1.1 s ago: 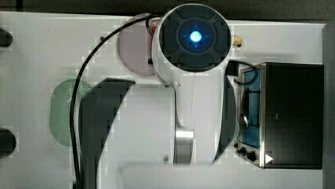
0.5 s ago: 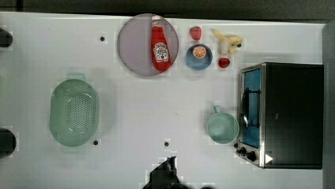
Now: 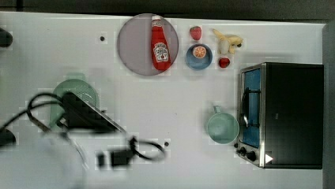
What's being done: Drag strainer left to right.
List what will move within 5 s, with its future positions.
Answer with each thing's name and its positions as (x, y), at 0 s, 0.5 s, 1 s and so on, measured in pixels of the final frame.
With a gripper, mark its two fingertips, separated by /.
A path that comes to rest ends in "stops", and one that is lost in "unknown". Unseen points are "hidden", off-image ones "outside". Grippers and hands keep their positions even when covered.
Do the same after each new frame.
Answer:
green oval strainer: (74, 112) (74, 112) (74, 112) (76, 113) (78, 114) (84, 114) (102, 114) (123, 113) (137, 110) (156, 109) (172, 109)
gripper: (125, 143)/(93, 117) (87, 144)/(71, 123) (71, 129)/(63, 105) (86, 129)/(84, 108) (97, 127)/(95, 106) (102, 123)/(100, 102) (119, 127)/(120, 106) (137, 121)/(139, 101) (150, 122)/(153, 101) (167, 123)/(168, 102) (182, 120)/(182, 99)

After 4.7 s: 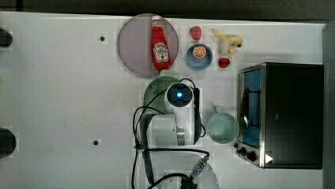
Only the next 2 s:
green oval strainer: (166, 110) (176, 109) (183, 112) (184, 112) hidden
gripper: (177, 122)/(178, 102) (188, 122)/(189, 102) (197, 124)/(195, 104) (188, 125)/(180, 102) (187, 120)/(169, 88)

